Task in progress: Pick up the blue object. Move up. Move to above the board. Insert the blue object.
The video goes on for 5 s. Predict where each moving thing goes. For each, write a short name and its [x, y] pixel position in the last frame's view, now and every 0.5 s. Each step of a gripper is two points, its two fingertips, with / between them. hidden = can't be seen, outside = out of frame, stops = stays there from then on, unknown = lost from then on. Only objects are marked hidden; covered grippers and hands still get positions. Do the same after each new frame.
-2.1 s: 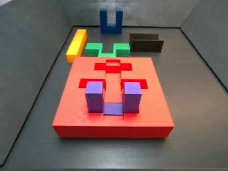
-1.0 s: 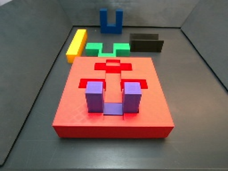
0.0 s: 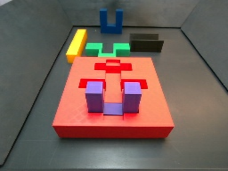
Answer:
blue U-shaped block: [111, 22] [111, 22] [111, 22] [111, 22] [112, 22] [114, 21] [114, 20] [113, 18] [113, 7] [113, 1] hidden
gripper: outside [141, 4]/[121, 3] [134, 6]/[115, 5] [134, 11]/[115, 9] [132, 14]/[114, 12] [127, 13]/[119, 12] [126, 13]/[118, 13] [126, 12]/[118, 12] [126, 2]/[118, 1] outside outside

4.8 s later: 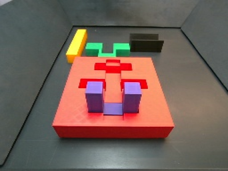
blue U-shaped block: hidden hidden hidden [102, 0] [87, 1] [82, 1] [77, 2] [101, 6] [118, 24] [122, 42] [119, 45]
gripper: outside outside outside outside outside outside outside outside [142, 10]/[125, 10] [145, 29]/[129, 29] [146, 34]/[130, 35]

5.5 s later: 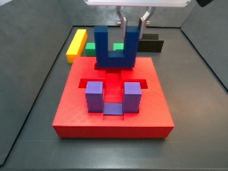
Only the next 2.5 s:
blue U-shaped block: [116, 48] [115, 49] [111, 50] [110, 51] [115, 55] [115, 64]
gripper: [139, 36]/[124, 36] [139, 38]/[124, 38] [137, 39]/[122, 39] [132, 40]/[117, 40] [138, 45]/[123, 45] [136, 55]/[122, 55]

